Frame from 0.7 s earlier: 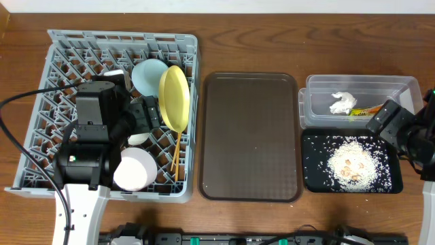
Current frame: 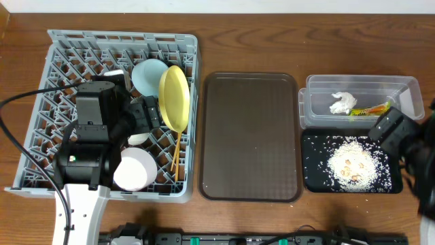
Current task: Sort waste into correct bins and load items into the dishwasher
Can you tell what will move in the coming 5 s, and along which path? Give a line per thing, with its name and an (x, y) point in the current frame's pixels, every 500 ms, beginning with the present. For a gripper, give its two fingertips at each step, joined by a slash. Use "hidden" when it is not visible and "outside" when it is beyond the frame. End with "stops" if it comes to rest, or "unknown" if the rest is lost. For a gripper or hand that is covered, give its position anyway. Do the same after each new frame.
robot's left gripper: (119, 107)/(153, 101) (119, 107)/(153, 101) (119, 107)/(153, 101) (119, 107)/(153, 101) (119, 107)/(153, 101) (119, 107)/(153, 101) (119, 107)/(154, 101) (101, 138)/(140, 134) (108, 166)/(144, 162) (102, 127)/(138, 128) (113, 131)/(144, 128)
robot's right gripper: (382, 116)/(421, 141) (353, 115)/(406, 110) (317, 135)/(357, 128) (313, 142)/(350, 136) stops

